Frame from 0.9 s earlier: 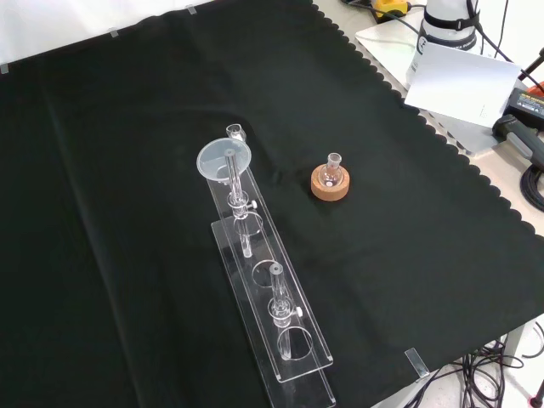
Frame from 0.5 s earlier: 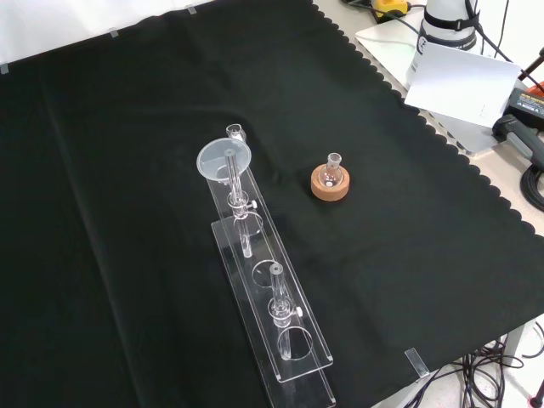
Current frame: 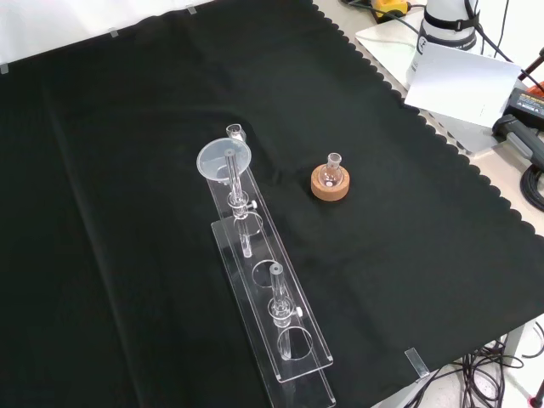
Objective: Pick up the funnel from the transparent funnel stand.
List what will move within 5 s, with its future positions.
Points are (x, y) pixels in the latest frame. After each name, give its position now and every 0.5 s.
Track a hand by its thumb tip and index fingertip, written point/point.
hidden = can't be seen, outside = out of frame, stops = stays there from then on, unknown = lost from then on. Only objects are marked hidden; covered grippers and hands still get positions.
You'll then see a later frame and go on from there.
white five-fingered robot hand: outside outside outside (303, 43)/(198, 17) (299, 75)/(197, 59) (295, 108)/(195, 102) (290, 136)/(192, 139) (282, 148)/(186, 155) (276, 160)/(181, 170) (273, 167)/(179, 180) (270, 168)/(178, 184)

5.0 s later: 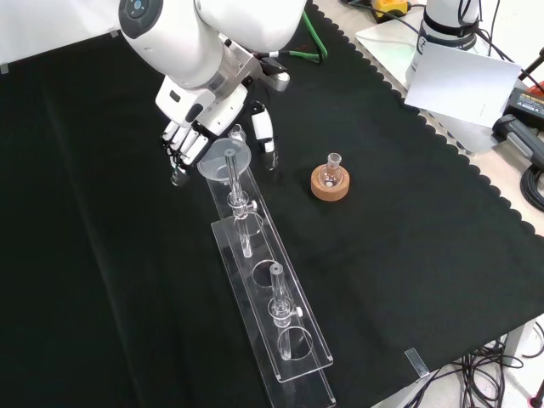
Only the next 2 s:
translucent plastic funnel: (225, 163) (230, 162) (234, 153) (237, 143) (244, 114)
glass tube with stopcock: (239, 201) (244, 200) (247, 199) (250, 199) (254, 198)
white five-fingered robot hand: (270, 168)/(178, 184) (267, 169)/(194, 184) (266, 162)/(198, 174) (266, 154)/(202, 165) (273, 128)/(205, 137)

